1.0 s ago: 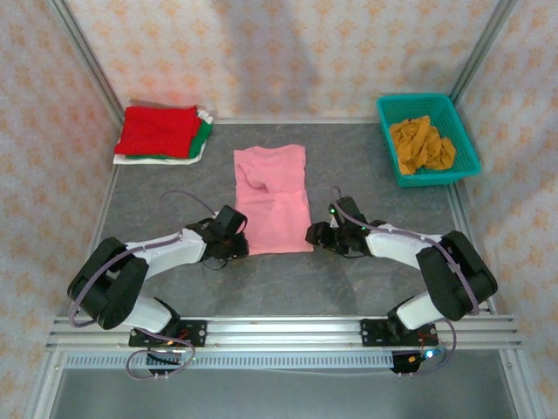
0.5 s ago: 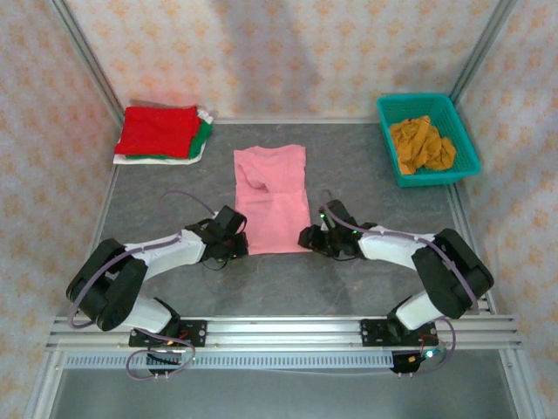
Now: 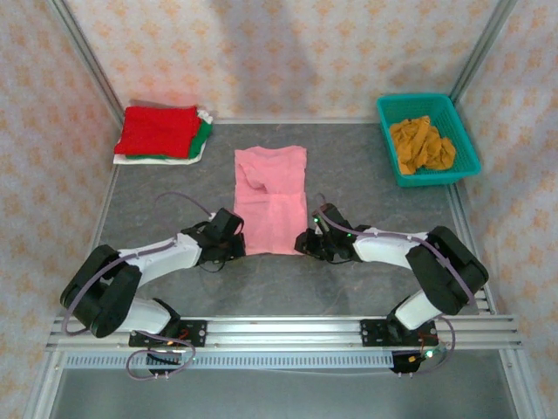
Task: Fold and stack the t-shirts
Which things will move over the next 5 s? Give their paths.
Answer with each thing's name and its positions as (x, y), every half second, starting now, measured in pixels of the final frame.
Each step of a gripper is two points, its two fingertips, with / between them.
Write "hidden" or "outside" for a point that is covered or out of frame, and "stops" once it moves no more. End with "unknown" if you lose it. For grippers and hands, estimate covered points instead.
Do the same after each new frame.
pink t-shirt: (271, 201) (268, 202) (270, 222) (267, 208) (265, 202) (266, 190) (267, 189) (267, 189) (267, 189) (269, 184) (249, 169)
robot's left gripper: (239, 249)/(239, 249) (235, 251)/(235, 251) (233, 268)/(233, 268) (226, 220)/(226, 220) (229, 195)/(229, 195) (236, 166)/(236, 166) (217, 160)/(236, 155) (221, 200)/(237, 196) (228, 191)/(246, 186) (243, 181)/(243, 181) (225, 155)/(226, 155)
robot's right gripper: (297, 247)/(304, 249) (303, 247)/(303, 247) (308, 267)/(308, 267) (305, 205)/(305, 205) (299, 179)/(299, 179) (304, 159)/(304, 159) (299, 155)/(309, 160) (289, 197)/(293, 199) (287, 185)/(294, 188) (293, 183)/(300, 186) (291, 187)/(304, 191)

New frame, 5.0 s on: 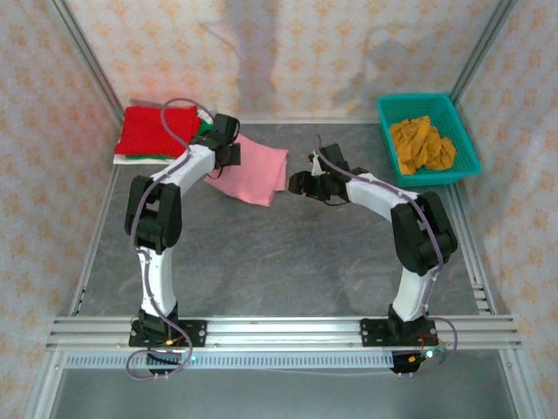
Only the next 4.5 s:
pink t-shirt: (249, 169) (208, 129) (186, 119) (171, 120) (167, 126) stops
robot's left gripper: (226, 156)/(226, 156) (193, 102)/(193, 102) (173, 93)/(173, 93) (144, 98)/(144, 98) (99, 114)/(131, 112) (121, 132)/(155, 118) (163, 191)/(196, 185) (162, 203)/(194, 199) (163, 192)/(194, 188) (166, 194)/(196, 191)
robot's right gripper: (291, 187)/(304, 191) (290, 188)/(305, 191) (291, 190)/(307, 194) (293, 193)/(309, 196) (295, 188)/(313, 192) (335, 166)/(366, 171) (368, 193)/(401, 199) (382, 195)/(413, 203) (377, 195)/(407, 201) (381, 187)/(410, 196)

